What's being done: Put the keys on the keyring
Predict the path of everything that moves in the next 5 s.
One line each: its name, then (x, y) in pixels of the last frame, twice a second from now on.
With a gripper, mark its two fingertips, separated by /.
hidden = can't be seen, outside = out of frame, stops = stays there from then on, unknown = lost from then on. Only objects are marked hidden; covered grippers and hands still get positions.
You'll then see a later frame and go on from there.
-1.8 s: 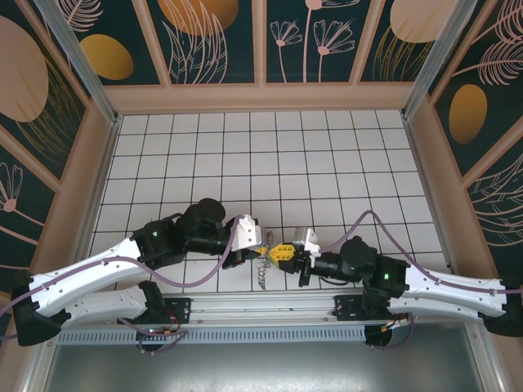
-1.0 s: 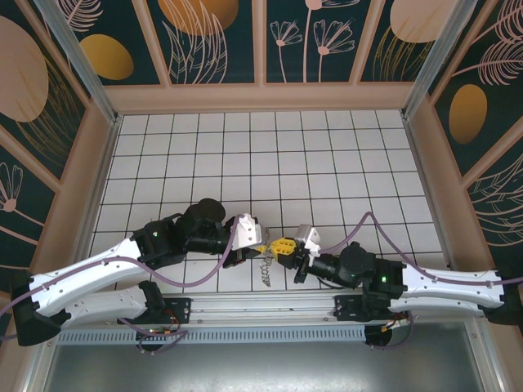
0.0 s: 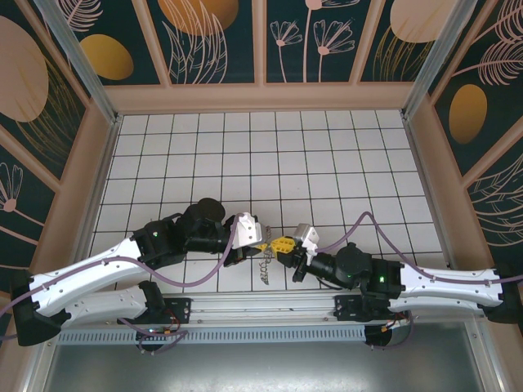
key with green tag: (271, 249) (272, 247) (274, 245) (273, 243) (273, 242) (270, 240) (269, 238) (271, 235) (275, 231) (276, 248) (276, 257)
robot's right gripper: (272, 244)/(272, 244) (274, 243)/(274, 242) (276, 241)/(276, 241) (277, 237)/(277, 237) (275, 235)/(275, 235) (274, 233)/(274, 233) (272, 232)/(272, 232) (273, 230)/(273, 230) (278, 227)/(278, 227) (279, 243)/(279, 243) (278, 257)/(278, 257)

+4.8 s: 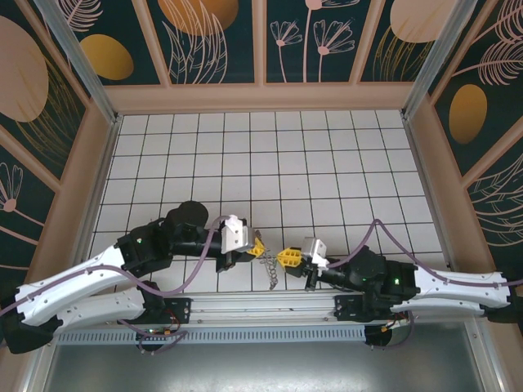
metal keyring holder with rings: (266, 260) (264, 274) (266, 265) stops
robot's right gripper: (277, 257)/(277, 257) (279, 253)/(279, 253) (277, 248)/(277, 248) (280, 246)/(280, 246) (281, 252)/(281, 252) (282, 252)/(282, 252) (280, 253)/(280, 253) (279, 253)/(279, 253) (280, 252)/(280, 252) (279, 252)/(279, 252) (276, 255)/(276, 255)

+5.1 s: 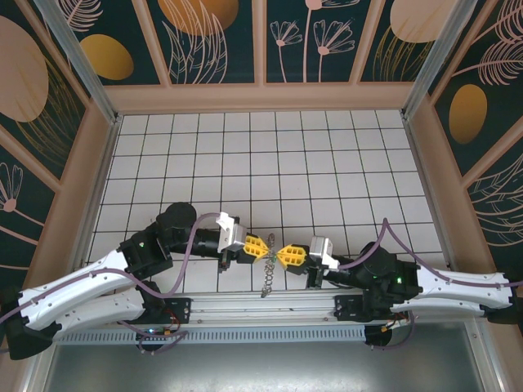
robot's left gripper: (268, 250)/(268, 251) (269, 250)/(269, 251) (268, 251)/(268, 251) (267, 251)/(267, 252) (267, 251)/(267, 252) (266, 245)/(266, 245) (264, 238)/(264, 239) (267, 241)/(267, 242) stops
robot's right gripper: (277, 255)/(277, 255) (276, 254)/(276, 254) (275, 254)/(275, 254) (272, 256)/(272, 256) (272, 259)/(272, 259) (275, 262)/(277, 256) (287, 245)/(290, 236) (279, 228)/(282, 220) (277, 250)/(277, 241) stops

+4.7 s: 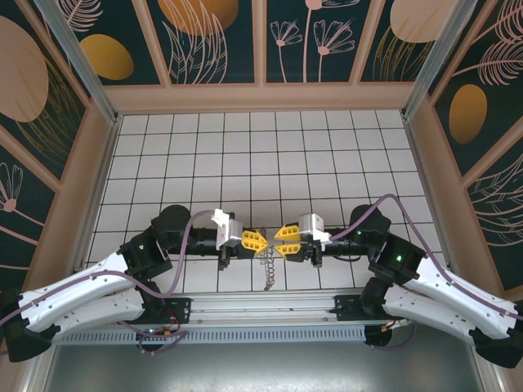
metal keyring holder with rings: (267, 259) (266, 259) (266, 258) (267, 255) (268, 253) (269, 251) (271, 251) (271, 249) (270, 250) (272, 248) (274, 245)
robot's left gripper: (267, 244)/(267, 245) (267, 244)/(267, 245) (268, 245)/(268, 245) (271, 238)/(271, 238) (273, 238)/(274, 242) (272, 235)/(273, 241) (274, 238)/(274, 238) (271, 237)/(271, 237) (272, 236)/(272, 237) (273, 237)/(273, 238) (275, 233)/(275, 234)
robot's right gripper: (275, 247)/(275, 238) (274, 249)/(274, 241) (271, 248)/(271, 244) (272, 238)/(272, 238) (275, 241)/(275, 241) (275, 241)/(275, 241) (277, 240)/(277, 239) (272, 244)/(273, 236) (273, 241)/(274, 234) (274, 238)/(275, 235) (276, 233)/(276, 233)

